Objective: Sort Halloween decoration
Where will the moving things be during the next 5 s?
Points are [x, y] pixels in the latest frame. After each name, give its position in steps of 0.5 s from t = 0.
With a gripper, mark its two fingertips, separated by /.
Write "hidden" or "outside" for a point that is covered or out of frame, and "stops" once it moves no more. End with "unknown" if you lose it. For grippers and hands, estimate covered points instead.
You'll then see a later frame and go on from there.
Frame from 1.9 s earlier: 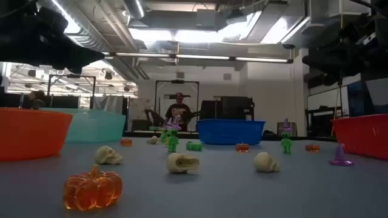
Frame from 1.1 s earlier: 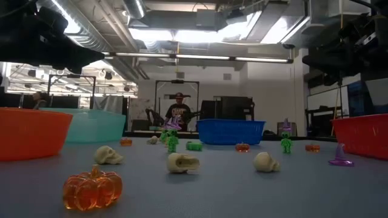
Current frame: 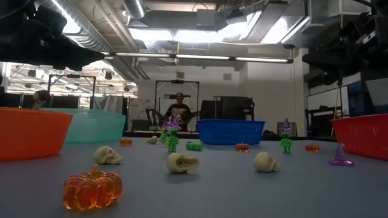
robot's right gripper: [306, 55]/[306, 55] [314, 14]/[307, 26] outside/[295, 3] [290, 20]/[283, 37] [302, 67]/[287, 76] [303, 87]/[287, 91] [299, 91]/[284, 93] [284, 85]/[280, 91] [279, 97]/[284, 103] [282, 110]/[287, 114] [285, 115]/[289, 119]

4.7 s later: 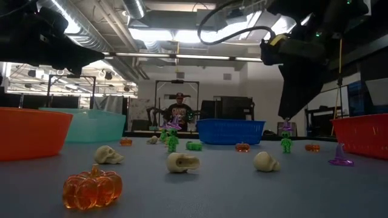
purple witch hat: [286, 125] [286, 125] [286, 125] [286, 125] [286, 125] [286, 125] [286, 125] [286, 125] [287, 125] [283, 120] [256, 96]
robot's right gripper: [283, 111]/[287, 115] [285, 118]/[290, 121] [287, 119]/[290, 121] [288, 119]/[290, 120] [288, 119]/[289, 120] [288, 119]/[289, 120] [288, 119]/[289, 120] [288, 119]/[289, 120] [289, 119]/[289, 119] [287, 111]/[287, 111] [255, 83]/[255, 83]

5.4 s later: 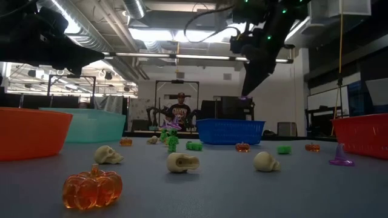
purple witch hat: [243, 95] [239, 111] hidden hidden hidden hidden hidden hidden hidden hidden hidden
green toy figure: [284, 150] [284, 150] [284, 150] [284, 150] [284, 150] [284, 150] [284, 150] [284, 150] [287, 143] [312, 109] [338, 75]
robot's right gripper: [245, 91]/[245, 91] [241, 108]/[242, 108] [240, 108]/[244, 108] [233, 80]/[234, 89] [264, 77]/[254, 82] [284, 119]/[272, 119] [291, 141]/[277, 139] [290, 146]/[276, 144] [285, 149]/[283, 149] [278, 105]/[275, 106] [337, 54]/[331, 56]

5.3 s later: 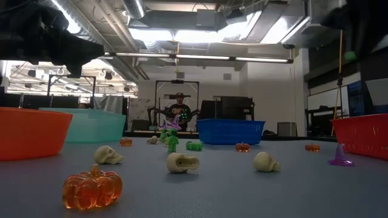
green toy figure: [353, 55] [380, 95] [377, 93] hidden hidden hidden hidden hidden hidden hidden hidden
purple witch hat: [174, 124] [174, 124] [174, 124] [174, 124] [174, 124] [174, 124] [174, 124] [174, 124] [174, 124] [178, 134] [182, 144]
robot's left gripper: [104, 51]/[102, 47] [106, 44]/[104, 40] [114, 46]/[113, 42] [135, 48]/[134, 44] [157, 75]/[156, 72] [156, 109]/[156, 108] [156, 133]/[156, 133] [158, 132]/[159, 133] [158, 133]/[158, 134] [155, 144]/[155, 146] [154, 146]/[154, 147]
robot's right gripper: [364, 52]/[359, 53] outside outside/[383, 90] outside/[378, 90] outside/[381, 90] outside/[381, 90] outside/[381, 90] outside/[380, 90] stops

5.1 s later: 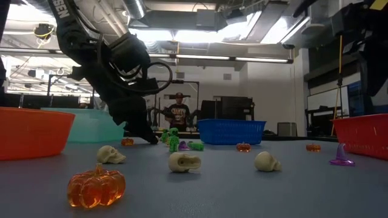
robot's left gripper: [154, 146]/[154, 147] [157, 144]/[157, 145] [158, 138]/[158, 138] [163, 93]/[163, 92] [122, 96]/[122, 96] [104, 105]/[105, 105] [104, 105]/[105, 105] [108, 103]/[109, 103] [140, 76]/[144, 73] [163, 62]/[167, 57] [181, 96]/[186, 94]

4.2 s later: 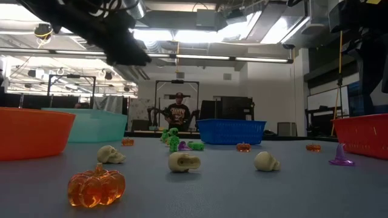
robot's left gripper: [149, 65]/[152, 60] [175, 67]/[180, 63] [178, 118]/[183, 117] [175, 134]/[180, 134] [174, 134]/[179, 134] [172, 142]/[176, 143] [172, 143]/[175, 144] [172, 143]/[174, 144] [172, 142]/[174, 143] [175, 136]/[176, 136] [168, 140]/[169, 140]
robot's right gripper: outside/[372, 88] outside/[372, 88] outside/[367, 87] [384, 84]/[364, 87] stops

